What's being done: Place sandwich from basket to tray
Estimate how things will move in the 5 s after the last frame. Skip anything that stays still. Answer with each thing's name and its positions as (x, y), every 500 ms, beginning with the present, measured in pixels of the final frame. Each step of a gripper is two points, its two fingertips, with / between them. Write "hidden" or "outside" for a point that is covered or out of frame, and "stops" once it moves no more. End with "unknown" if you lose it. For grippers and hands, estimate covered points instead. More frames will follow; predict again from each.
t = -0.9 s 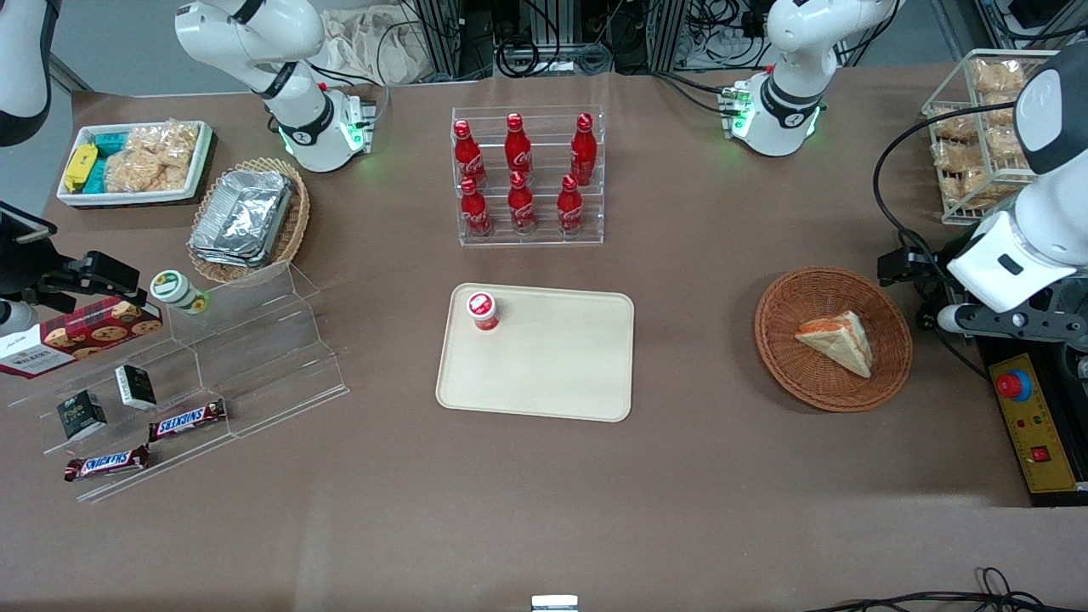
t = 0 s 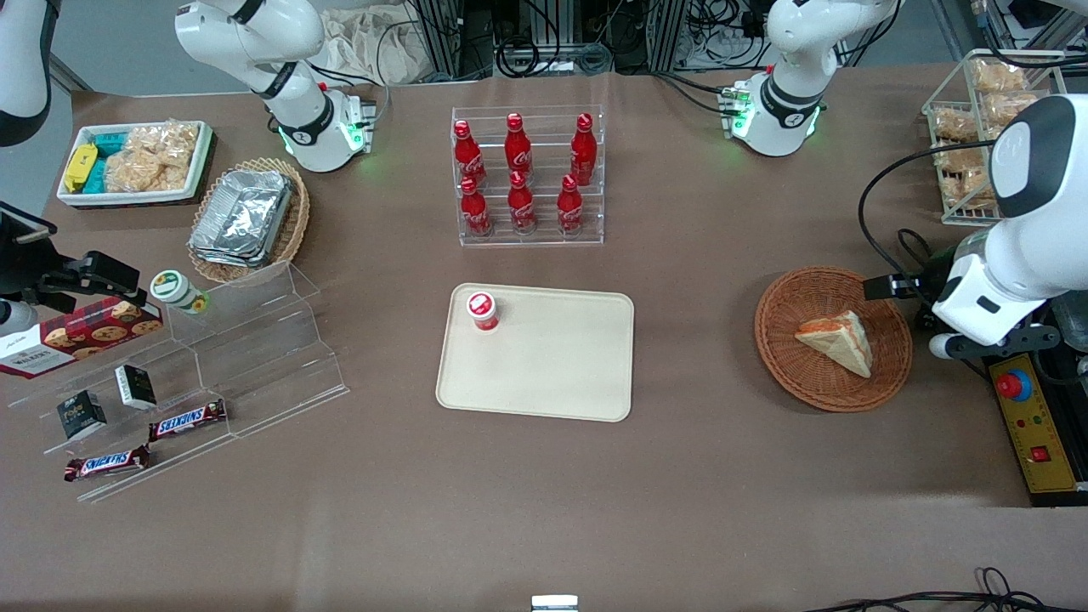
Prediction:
triangular sandwich: (838, 342) (838, 342) (838, 342) (838, 342) (838, 342) (839, 343) (844, 349) (806, 362) hidden hidden hidden
gripper: (870, 304)/(930, 295) (870, 331)/(917, 305) (846, 353)/(871, 315) (850, 347)/(871, 309) (837, 345)/(859, 308) (838, 345)/(854, 322) (846, 353)/(854, 339) (786, 353)/(795, 346) (646, 347)/(656, 346) (606, 361)/(615, 362) (599, 377)/(641, 377)

